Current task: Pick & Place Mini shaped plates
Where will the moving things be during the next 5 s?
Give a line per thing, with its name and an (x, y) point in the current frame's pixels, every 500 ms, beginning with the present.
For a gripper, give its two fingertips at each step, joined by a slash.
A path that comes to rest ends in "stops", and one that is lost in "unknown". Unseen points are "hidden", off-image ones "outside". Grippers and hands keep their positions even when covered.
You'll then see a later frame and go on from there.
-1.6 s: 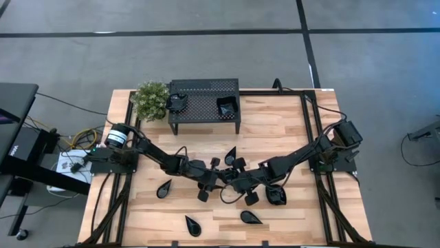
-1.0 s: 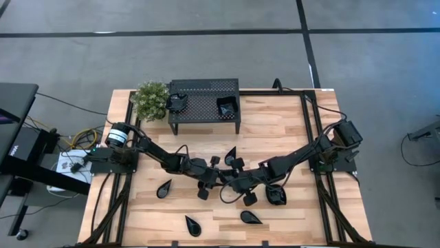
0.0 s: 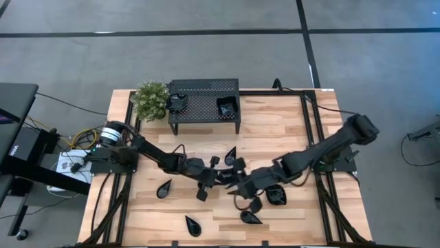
black leaf-shaped dish: (227, 176) (200, 131) (178, 96) (177, 101) stops
robot's left gripper: (226, 185)/(226, 185) (205, 128)/(205, 129) (181, 99)/(181, 99) (181, 98)/(183, 100) (190, 110)/(194, 115) (202, 151)/(202, 157) stops
robot's right gripper: (227, 192)/(225, 188) (234, 189)/(233, 185) (231, 180)/(230, 177) (231, 180)/(230, 177) (231, 180)/(230, 177) (228, 181)/(228, 177) (233, 176)/(234, 173) (258, 197)/(260, 195) (276, 208)/(277, 205) (275, 209)/(279, 203) (277, 209)/(280, 203)

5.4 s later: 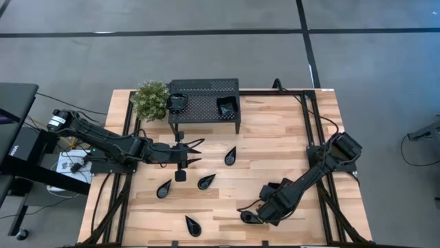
black leaf-shaped dish: (276, 193) (278, 192) (241, 185) (212, 180) (212, 181) (210, 181) (209, 179) (208, 178) (207, 180) (196, 158) (186, 128)
robot's left gripper: (201, 153)/(201, 158) (201, 153)/(201, 158) (205, 176)/(203, 181) (210, 180)/(207, 186) (211, 180)/(208, 185) (210, 182)/(208, 186) (208, 186)/(208, 187) (208, 187)/(208, 188) (205, 189)/(205, 189) (198, 177)/(198, 177) (181, 119)/(181, 119)
robot's right gripper: (277, 206)/(280, 201) (278, 204)/(278, 204) (247, 197)/(247, 197) (224, 186)/(224, 186) (225, 191)/(225, 190) (219, 189)/(219, 189) (216, 189)/(216, 187) (214, 186)/(213, 181) stops

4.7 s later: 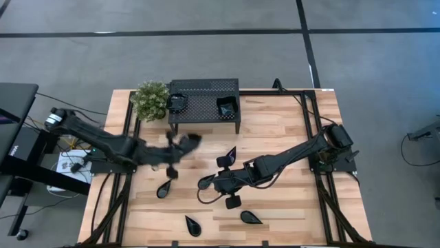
black leaf-shaped dish: (190, 142) (184, 119) (178, 101) stops
black teardrop dish: (206, 182) (206, 182) (206, 182) (206, 182) (206, 182) (206, 182) (205, 182) (205, 182) (204, 181) (202, 169) (199, 120)
robot's left gripper: (192, 151)/(192, 151) (177, 107)/(177, 107) (179, 103)/(180, 106) (181, 97)/(183, 103) (182, 101)/(184, 107) (197, 152)/(196, 157) (203, 175)/(202, 180) (204, 176)/(203, 180) (204, 178)/(204, 178) (202, 165)/(202, 165) (197, 116)/(197, 116)

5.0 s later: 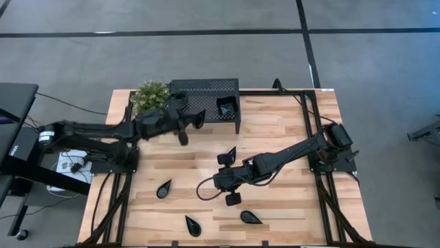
black teardrop dish: (199, 120) (202, 110) (204, 105) stops
black teardrop dish: (164, 189) (164, 189) (164, 189) (164, 189) (164, 189) (164, 189) (164, 189) (164, 189) (164, 188) (178, 172) (196, 132)
robot's left gripper: (197, 116)/(197, 116) (200, 103)/(201, 103) (202, 102)/(202, 103) (202, 100)/(204, 102) (193, 157)/(193, 160) (170, 174)/(170, 177) (161, 179)/(162, 182) (162, 182)/(162, 184) (163, 182)/(164, 184) (177, 174)/(177, 174) (198, 123)/(198, 124)
robot's right gripper: (215, 185)/(215, 180) (215, 182)/(214, 178) (215, 183)/(215, 178) (215, 183)/(215, 178) (215, 183)/(215, 179) (215, 180)/(214, 176) (212, 163)/(211, 159) (212, 156)/(211, 152) (212, 161)/(211, 157) (211, 161)/(210, 157) (229, 166)/(229, 162)

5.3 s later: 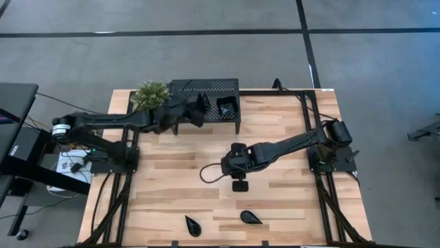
black teardrop dish: (193, 227) (193, 227) (193, 227) (193, 227) (193, 227) (193, 227) (193, 227) (193, 227) (193, 227) (193, 227) (196, 198)
robot's left gripper: (197, 104)/(197, 104) (200, 102)/(200, 102) (198, 99)/(199, 100) (203, 99)/(203, 100) (215, 137)/(215, 138) (191, 190)/(190, 193) (192, 209)/(189, 215) (193, 214)/(190, 219) (191, 217)/(189, 222) (190, 219)/(189, 221) (190, 204)/(190, 204)
robot's right gripper: (231, 172)/(231, 168) (239, 160)/(239, 155) (242, 154)/(243, 150) (242, 155)/(243, 151) (242, 155)/(243, 151) (242, 156)/(243, 152) (239, 156)/(240, 152) (238, 155)/(239, 150) (236, 146)/(236, 142) stops

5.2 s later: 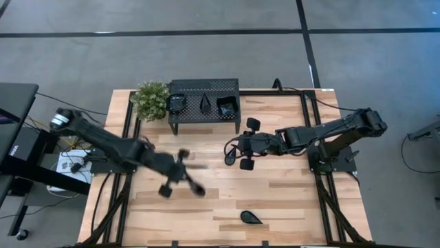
black teardrop dish: (197, 188) (202, 153) (204, 132) (206, 130) (207, 133) (207, 129) (206, 123) (205, 116) (204, 111) (203, 106) (203, 103)
robot's left gripper: (192, 181)/(192, 181) (196, 125)/(196, 125) (198, 120)/(198, 121) (200, 128)/(200, 128) (200, 128)/(200, 129) (201, 129)/(201, 130) (202, 122)/(202, 124) (202, 111)/(203, 116) (197, 106)/(200, 110) (200, 104)/(202, 107) (198, 99)/(201, 102)
robot's right gripper: (231, 145)/(232, 141) (223, 148)/(224, 143) (212, 139)/(214, 135) (211, 134)/(214, 130) (208, 133)/(210, 129) (209, 131)/(209, 130) (209, 127)/(209, 126) (210, 116)/(210, 115) (209, 101)/(210, 100) stops

